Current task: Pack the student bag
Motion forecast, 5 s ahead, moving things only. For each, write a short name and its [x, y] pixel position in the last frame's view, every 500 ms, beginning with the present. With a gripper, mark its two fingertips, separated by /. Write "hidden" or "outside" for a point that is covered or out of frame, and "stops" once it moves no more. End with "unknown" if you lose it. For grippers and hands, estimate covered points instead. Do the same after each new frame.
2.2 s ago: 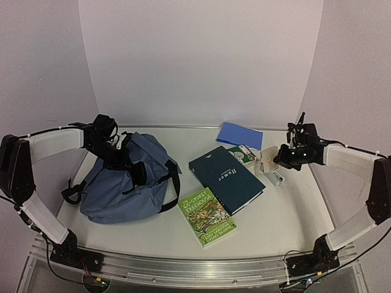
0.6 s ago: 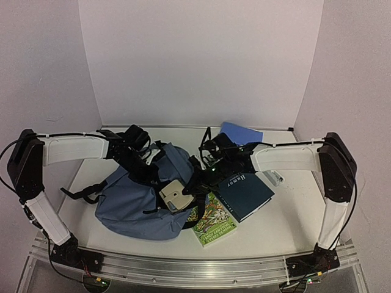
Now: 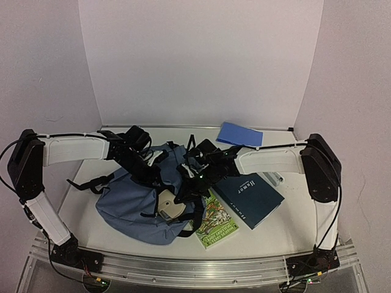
robot's right gripper: [177, 202]/[177, 203] [173, 196]/[176, 196] [179, 197]/[191, 200] [175, 208]/[184, 210] [173, 209]/[178, 210] [166, 205]/[167, 205] [160, 206]/[160, 206] [165, 204]/[176, 206] [172, 202]/[181, 203] [176, 203]/[177, 203] [169, 215]/[169, 215]

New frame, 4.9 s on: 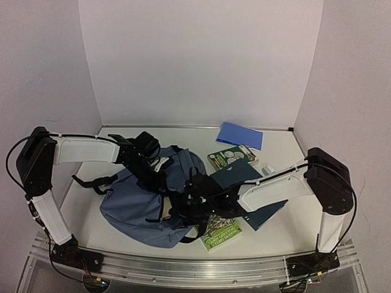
blue-grey backpack: [155, 198] [155, 198] [155, 198] [155, 198] [155, 198] [156, 198] [156, 197] [156, 196] [156, 195] [157, 194] [162, 193]
robot's left gripper: [167, 195]/[168, 195] [168, 195]/[168, 195] [169, 195]/[169, 195] [169, 196]/[170, 196] [169, 195]/[169, 195] [168, 193]/[169, 193] [169, 191]/[170, 191] [168, 191]/[168, 191] [169, 188]/[177, 186] [141, 193]/[157, 184] [141, 197]/[156, 186]
robot's right gripper: [171, 213]/[171, 213] [165, 213]/[173, 217] [165, 202]/[171, 204] [167, 206]/[173, 209] [166, 206]/[167, 207] [170, 206]/[171, 207] [166, 198]/[167, 199] [168, 197]/[174, 203] [190, 190]/[203, 197] [193, 184]/[208, 186] [204, 193]/[205, 193]

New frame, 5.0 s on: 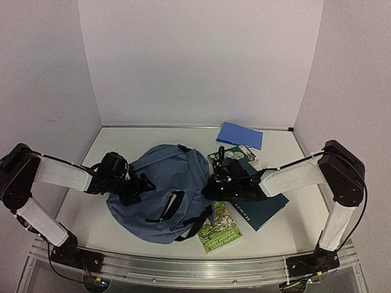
blue-grey backpack: [161, 193] [165, 188] [167, 186] [167, 186] stops
dark teal Humor book: [250, 194] [261, 199] [265, 201] stops
robot's left gripper: [140, 199]/[155, 188] [148, 180]/[164, 173] [117, 195]/[135, 182] [117, 213]/[129, 200] [125, 205]/[129, 201] [128, 204]/[128, 204] [129, 202]/[130, 202] [129, 201]/[129, 201] [126, 199]/[126, 199] [116, 202]/[131, 189] [102, 153]/[121, 141]
robot's right gripper: [203, 192]/[204, 193] [203, 197]/[214, 198] [158, 186]/[173, 182] [139, 208]/[151, 202] [140, 208]/[148, 203] [141, 208]/[142, 207] [162, 194]/[162, 194] [184, 188]/[184, 188] [200, 178]/[201, 178] [191, 170]/[213, 168] [207, 160]/[229, 163]

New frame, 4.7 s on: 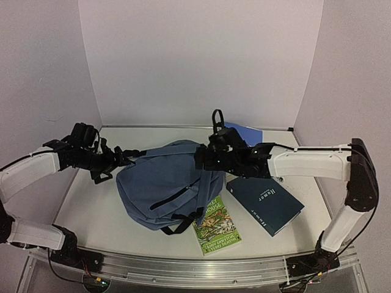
blue-grey backpack: [169, 184] [169, 184] [169, 184] [174, 169] [178, 155] [180, 149] [174, 166] [172, 169] [172, 169] [171, 169] [170, 171]
robot's left gripper: [112, 177]/[130, 163] [101, 145]/[121, 136] [105, 152]/[124, 146] [105, 153]/[124, 147] [105, 153]/[124, 147] [91, 148]/[112, 142] [87, 146]/[107, 138] [104, 167]/[119, 154] [117, 180]/[127, 166] [121, 177]/[124, 174] [122, 171]/[140, 165]
robot's right gripper: [196, 156]/[222, 157] [210, 162]/[228, 166] [211, 171]/[214, 172] [214, 113]/[215, 113] [208, 94]/[208, 94] [153, 153]/[159, 150] [141, 147]/[168, 138] [210, 156]/[233, 159] [213, 166]/[229, 169] [215, 170]/[215, 170] [212, 176]/[213, 176]

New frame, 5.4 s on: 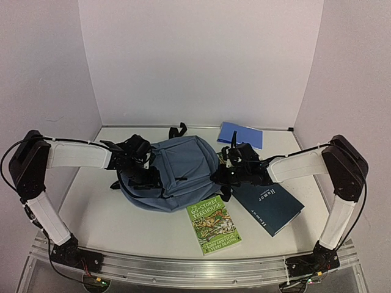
blue-grey backpack: [169, 175] [169, 175] [169, 175] [169, 175] [170, 175] [172, 175] [173, 175] [173, 175] [175, 174] [179, 173] [180, 173]
robot's left gripper: [151, 188]/[162, 187] [162, 188]/[168, 188] [164, 190]/[167, 190] [163, 191]/[166, 191] [165, 191]/[165, 191] [147, 188]/[148, 188] [147, 188]/[156, 185] [155, 192]/[165, 190] [163, 191]/[163, 191] [149, 186]/[150, 186] [153, 187]/[161, 184]
robot's right gripper: [212, 178]/[213, 178] [212, 178]/[212, 178] [212, 178]/[212, 178] [212, 178]/[212, 178] [212, 178]/[212, 178] [217, 177]/[217, 178] [218, 178]/[218, 178] [218, 177]/[218, 177] [218, 177]/[219, 178] [225, 178]/[225, 178] [226, 177]/[227, 178]

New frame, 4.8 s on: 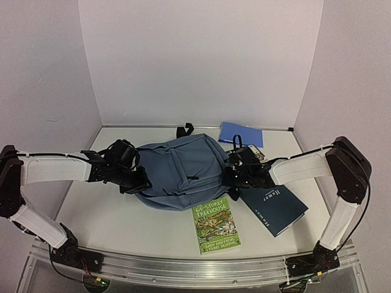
robot's left gripper: [147, 188]/[151, 186] [159, 193]/[167, 189] [164, 195]/[170, 192] [166, 194]/[167, 194] [155, 189]/[155, 188] [145, 193]/[157, 186] [142, 208]/[156, 198] [154, 206]/[159, 203] [157, 204]/[158, 204] stops
robot's right gripper: [226, 178]/[226, 178] [226, 178]/[227, 178] [226, 178]/[227, 178] [227, 177]/[227, 177] [231, 178]/[232, 178] [216, 159]/[234, 158] [178, 187]/[192, 182] [177, 195]/[188, 190] [201, 185]/[202, 184] [194, 179]/[207, 176] [168, 200]/[179, 193]

